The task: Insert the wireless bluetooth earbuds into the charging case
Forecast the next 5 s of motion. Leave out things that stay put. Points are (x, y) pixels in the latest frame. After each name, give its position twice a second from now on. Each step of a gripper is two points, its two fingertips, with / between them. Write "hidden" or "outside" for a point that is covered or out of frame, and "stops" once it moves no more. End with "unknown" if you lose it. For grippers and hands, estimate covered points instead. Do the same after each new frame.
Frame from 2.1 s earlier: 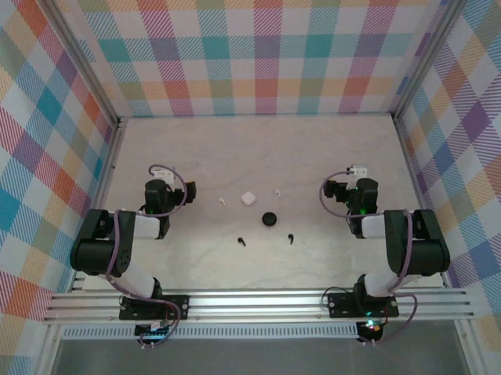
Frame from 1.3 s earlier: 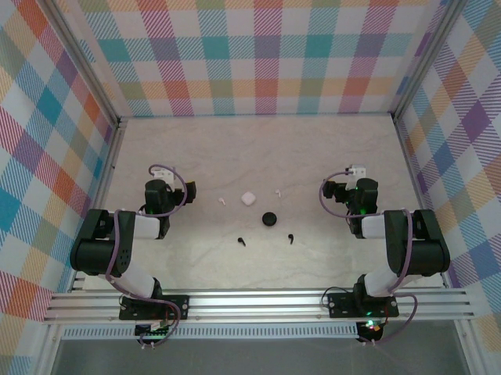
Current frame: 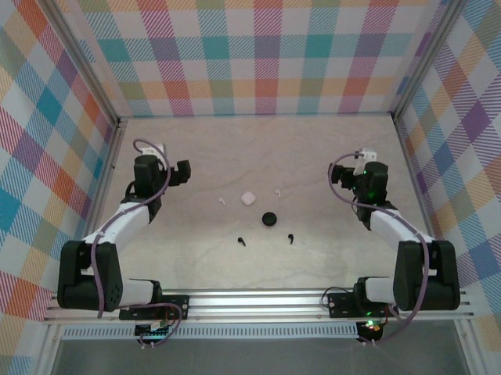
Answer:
white charging case: (248, 198) (248, 198) (248, 198) (248, 198) (248, 198) (248, 198) (248, 198) hidden hidden (233, 194) (236, 194)
robot's left gripper: (156, 166)/(183, 163) (170, 195)/(193, 187) (192, 224)/(211, 218) (191, 226)/(211, 219) (189, 226)/(210, 219) (189, 225)/(211, 220) (190, 224)/(211, 217) (196, 219)/(210, 210) (211, 196)/(218, 188) (231, 186)/(237, 181) (236, 194)/(241, 189)
robot's right gripper: (336, 164)/(362, 166) (306, 180)/(329, 181) (249, 202)/(266, 196) (243, 199)/(256, 190) (237, 206)/(250, 197) (237, 206)/(252, 196) (237, 207)/(248, 199) (242, 208)/(249, 201) (234, 192)/(239, 182) (234, 203)/(238, 193) (235, 199)/(239, 188)

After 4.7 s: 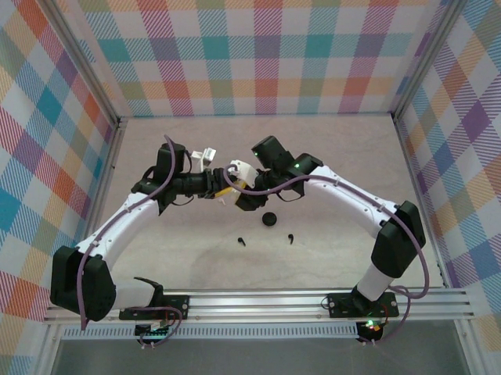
white charging case: (236, 195) (236, 193) (237, 177) (241, 156) (242, 148) (243, 147) (247, 152) (246, 152) (250, 148) (257, 152) (258, 190)
robot's left gripper: (233, 187)/(239, 183) (237, 193)/(240, 191) (237, 184)/(238, 182) (244, 158)/(244, 157) (243, 150)/(244, 149) (244, 149)/(244, 148) (249, 155)/(249, 154) (248, 154)/(248, 153) (243, 162)/(246, 161) (234, 175)/(239, 183) (248, 183)/(249, 194)
robot's right gripper: (236, 203)/(240, 193) (236, 198)/(240, 188) (260, 173)/(271, 166) (247, 156)/(252, 161) (245, 147)/(247, 154) (247, 145)/(249, 153) (252, 144)/(254, 152) (247, 148)/(248, 151) (247, 152)/(249, 154) (260, 143)/(262, 142) (259, 190)/(261, 186)

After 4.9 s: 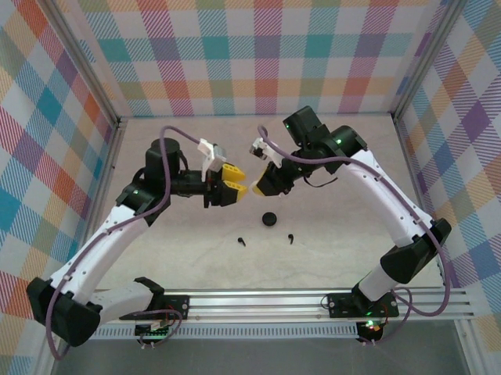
robot's left gripper: (245, 178)/(247, 190) (253, 190)/(253, 202) (258, 196)/(258, 204) (258, 195)/(258, 205) (259, 202)/(259, 206) (260, 201)/(260, 204) (254, 200)/(255, 202) (249, 192)/(250, 195) stops
robot's right gripper: (257, 188)/(259, 184) (259, 195)/(260, 190) (257, 197)/(259, 193) (258, 198)/(259, 194) (259, 201)/(260, 196) (258, 200)/(264, 185) (255, 190)/(259, 178) (255, 186)/(258, 178) (254, 187)/(255, 180) (252, 187)/(252, 183) (255, 176)/(257, 173)

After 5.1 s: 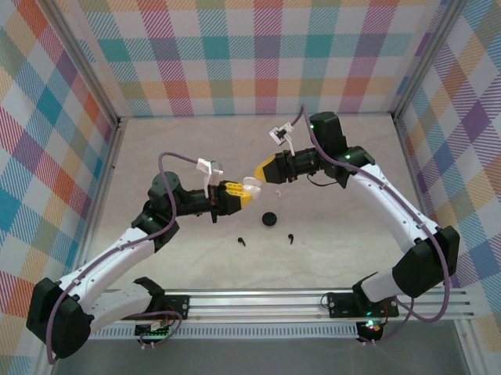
white charging case: (250, 189) (250, 191) (249, 192) (246, 195) (249, 195) (251, 191) (246, 194) (238, 202) (232, 207) (229, 211) (228, 212)
robot's left gripper: (250, 193)/(251, 196) (249, 192)/(250, 195) (249, 196)/(250, 199) (245, 200)/(247, 203) (248, 199)/(249, 203) (251, 195)/(252, 199) (246, 197)/(247, 201) (238, 205)/(239, 209) (229, 212)/(230, 217) (227, 215)/(229, 219) (226, 216)/(228, 221)
robot's right gripper: (255, 175)/(257, 172) (256, 172)/(261, 168) (271, 161)/(279, 159) (273, 168)/(280, 168) (271, 174)/(277, 173) (275, 177)/(281, 176) (261, 180)/(266, 179) (229, 186)/(233, 185) (214, 194)/(218, 191) (217, 203)/(221, 200) (217, 202)/(221, 198)

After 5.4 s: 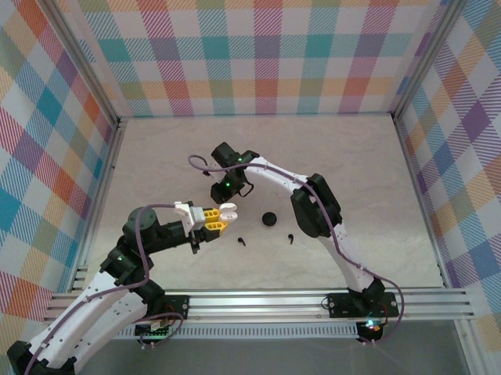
white charging case: (227, 213) (227, 213) (227, 213) (227, 213) (226, 214) (226, 214) (225, 214) (232, 209) (237, 200) (236, 192) (232, 187)
white earbud: hidden hidden hidden hidden hidden hidden hidden (251, 160) (245, 159) (234, 166) (228, 173)
robot's left gripper: (226, 217)/(227, 222) (225, 217)/(227, 222) (225, 217)/(227, 222) (225, 217)/(227, 222) (225, 218)/(226, 222) (224, 218)/(226, 222) (225, 218)/(226, 223) (230, 214)/(232, 218) (237, 204)/(239, 208) (238, 196)/(240, 200) (234, 189)/(236, 192)
robot's right gripper: (216, 200)/(220, 197) (214, 195)/(219, 191) (220, 201)/(224, 197) (221, 203)/(225, 199) (225, 204)/(232, 198) (229, 202)/(233, 199) (233, 202)/(235, 201) (251, 172)/(253, 172) (256, 154)/(257, 153) (234, 168)/(235, 166) (230, 173)/(231, 171)

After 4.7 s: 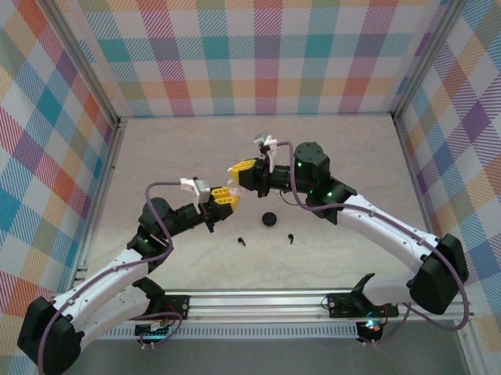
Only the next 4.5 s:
white earbud: (229, 171) (227, 175) (224, 178) (223, 178) (224, 180) (226, 182) (226, 182) (226, 183) (230, 183) (238, 182)
robot's right gripper: (231, 172)/(233, 170) (230, 173)/(231, 171) (227, 179)/(228, 176) (225, 178)/(226, 176) (227, 177)/(228, 175) (229, 178)/(230, 177) (228, 179)/(230, 177) (228, 182)/(231, 178) (229, 178)/(234, 173) (241, 179)/(242, 178)

